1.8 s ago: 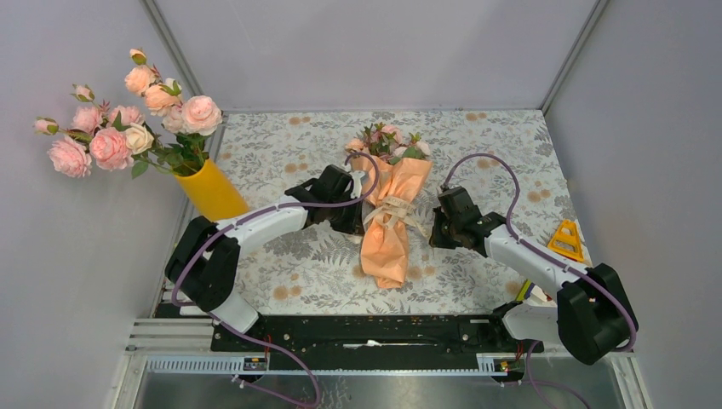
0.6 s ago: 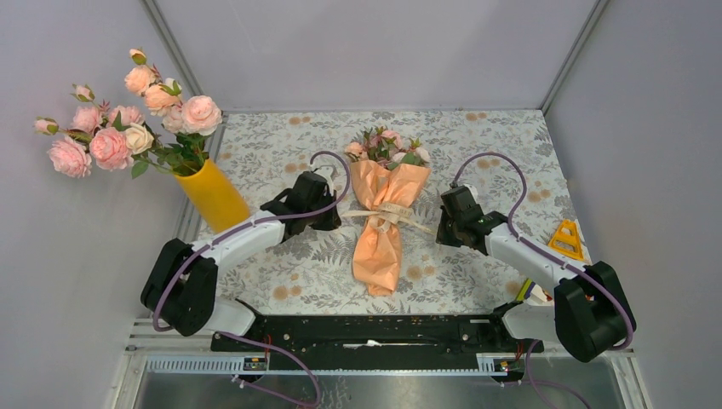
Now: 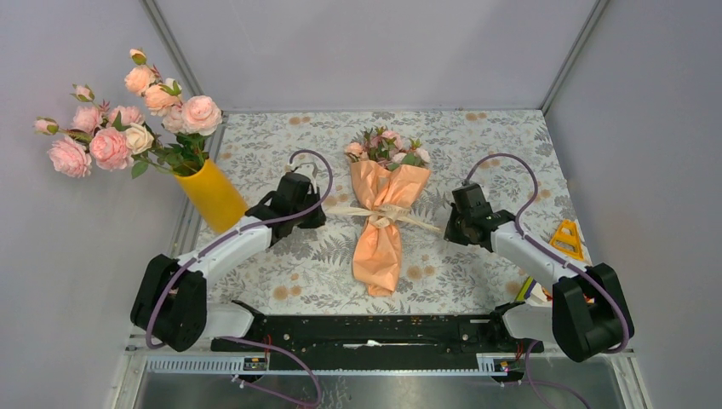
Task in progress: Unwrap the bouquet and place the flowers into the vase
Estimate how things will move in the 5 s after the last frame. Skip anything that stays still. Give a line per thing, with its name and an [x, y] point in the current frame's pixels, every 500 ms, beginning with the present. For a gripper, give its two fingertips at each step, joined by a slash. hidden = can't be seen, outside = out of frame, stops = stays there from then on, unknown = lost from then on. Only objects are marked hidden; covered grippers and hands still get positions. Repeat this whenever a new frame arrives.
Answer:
robot's left gripper: [324, 217]/[325, 217] [311, 213]/[311, 213] [304, 208]/[304, 208] [297, 211]/[297, 211] [288, 209]/[289, 209] [278, 211]/[279, 211] [266, 210]/[266, 210] [258, 213]/[259, 213] [252, 214]/[253, 214] [248, 212]/[248, 212] [243, 213]/[244, 213]
robot's right gripper: [448, 236]/[448, 236] [454, 234]/[454, 234] [460, 231]/[460, 231] [466, 231]/[466, 231] [471, 225]/[471, 225] [480, 222]/[480, 222] [486, 223]/[486, 223] [490, 221]/[490, 221] [503, 221]/[503, 221] [519, 217]/[519, 217] [525, 219]/[525, 219]

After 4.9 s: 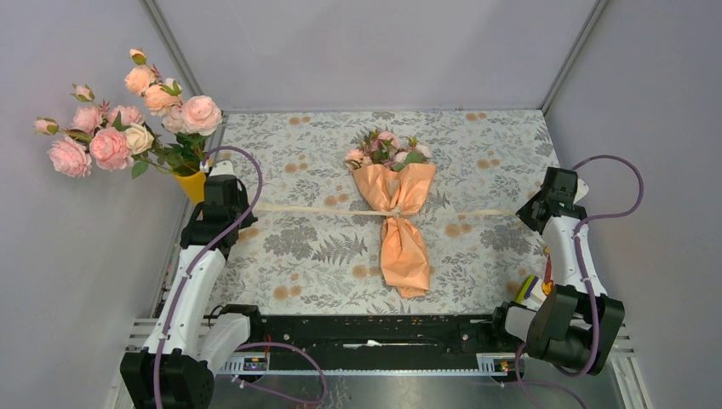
cream ribbon: [378, 212] [378, 212] [386, 218] [387, 221] [391, 223] [391, 223] [391, 223] [391, 223] [391, 223] [386, 223] [383, 224]
robot's left gripper: [244, 213]/[244, 213] [236, 215]/[237, 215] [226, 216]/[227, 216] [215, 218]/[238, 211] [244, 215]/[274, 214] [330, 214]/[354, 219] [364, 211]/[383, 215] [369, 217]/[384, 219] [380, 222]/[382, 222] [379, 217]/[380, 217] [370, 234]/[371, 234]
robot's right gripper: [525, 219]/[525, 219] [527, 220]/[527, 220] [534, 218]/[534, 218] [532, 213]/[537, 217] [505, 196]/[523, 211] [428, 216]/[442, 220] [406, 223]/[418, 225] [406, 221]/[412, 222] [409, 218]/[409, 218] [414, 213]/[414, 213] [413, 213]/[417, 213]

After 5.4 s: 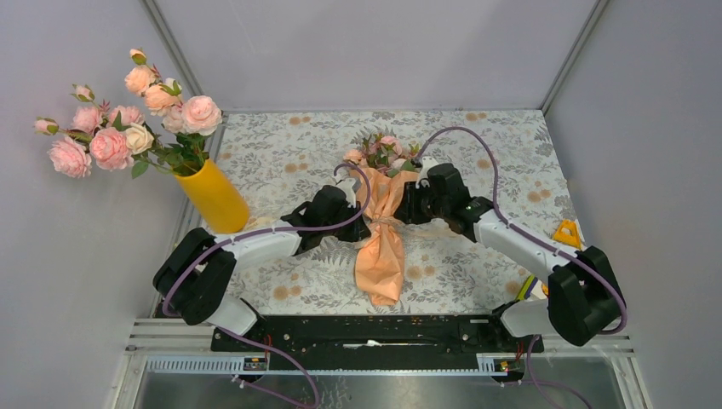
robot's left gripper: [369, 233]/[371, 233] [369, 233]/[370, 233] [368, 234]/[369, 234] [368, 234]/[369, 234] [360, 226]/[375, 227] [359, 214]/[379, 212] [367, 216]/[378, 213] stops
robot's right gripper: [395, 215]/[400, 214] [382, 225]/[388, 224] [382, 222]/[388, 220] [384, 221]/[385, 221] [388, 216]/[388, 216] [387, 221]/[391, 220] [381, 224]/[387, 223] [384, 221]/[384, 221] [395, 216]/[395, 216] [386, 221]/[389, 221] [383, 220]/[387, 218]

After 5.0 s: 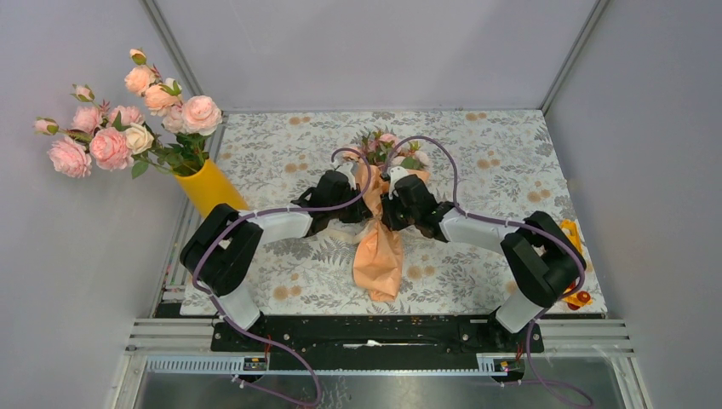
robot's left gripper: [372, 214]/[372, 214] [372, 214]/[372, 214] [371, 214]/[372, 214] [371, 212]/[371, 212] [368, 213]/[369, 213] [364, 213]/[364, 213] [348, 204]/[366, 204] [343, 202]/[363, 205] [330, 181]/[350, 189] [326, 190]/[347, 197] [325, 191]/[345, 198]
robot's right gripper: [383, 220]/[387, 218] [382, 219]/[388, 215] [385, 217]/[385, 217] [394, 215]/[394, 215] [400, 217]/[400, 217] [405, 223]/[405, 223] [403, 221]/[412, 219] [404, 224]/[416, 222] [404, 225]/[413, 224] [399, 219]/[407, 217] [399, 217]/[399, 217]

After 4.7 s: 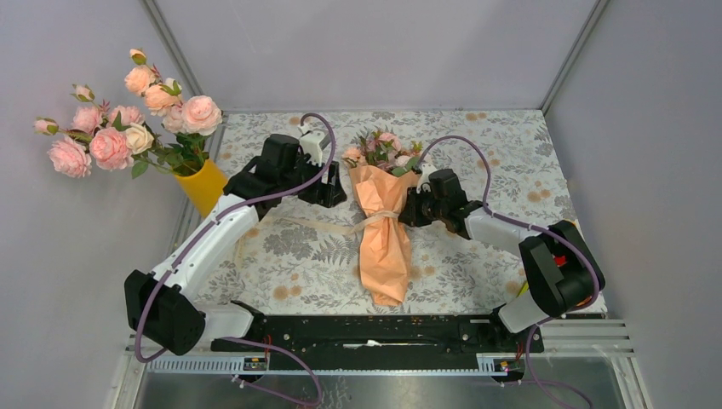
robot's left gripper: [325, 189]/[346, 196] [328, 193]/[348, 200] [363, 207]/[378, 217] [392, 214]/[404, 224] [398, 221]/[404, 226] [402, 223]/[402, 223] [396, 218]/[396, 218] [373, 214]/[373, 214] [352, 218]/[353, 218] [333, 218]/[333, 218] [328, 215]/[332, 214]
robot's right gripper: [399, 218]/[401, 218] [403, 224]/[403, 224] [410, 231]/[410, 231] [414, 236]/[414, 236] [414, 236]/[414, 236] [414, 235]/[414, 235] [418, 236]/[418, 236] [420, 237]/[420, 237] [421, 238]/[421, 238] stops

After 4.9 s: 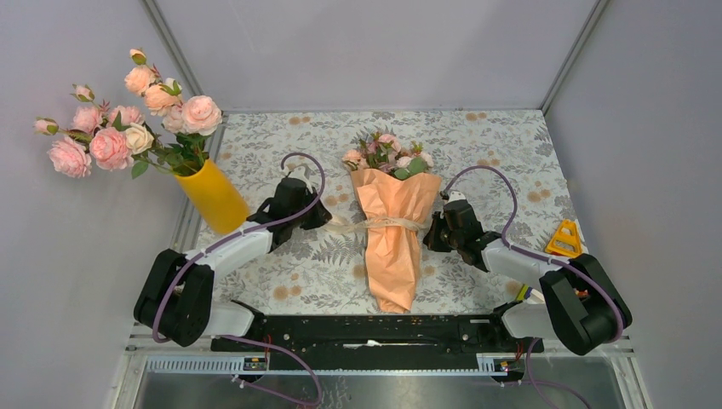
cream ribbon: [381, 224] [381, 225] [381, 225] [381, 225] [381, 224] [382, 224] [387, 222] [399, 222] [405, 224] stops
robot's left gripper: [329, 215]/[331, 215] [319, 207]/[339, 205] [319, 209]/[339, 208] [317, 213]/[337, 211] [316, 215]/[337, 214] [316, 216]/[336, 215] [328, 216]/[348, 219] [376, 220]/[391, 231] [394, 221]/[407, 235] [389, 219]/[402, 236] [390, 223]/[392, 226]
robot's right gripper: [425, 240]/[425, 240] [419, 229]/[434, 227] [388, 216]/[403, 209] [377, 221]/[389, 213] [381, 218]/[385, 216] [387, 215]/[387, 215] [404, 206]/[404, 206] [430, 212]/[430, 212] [437, 216]/[437, 216] stops

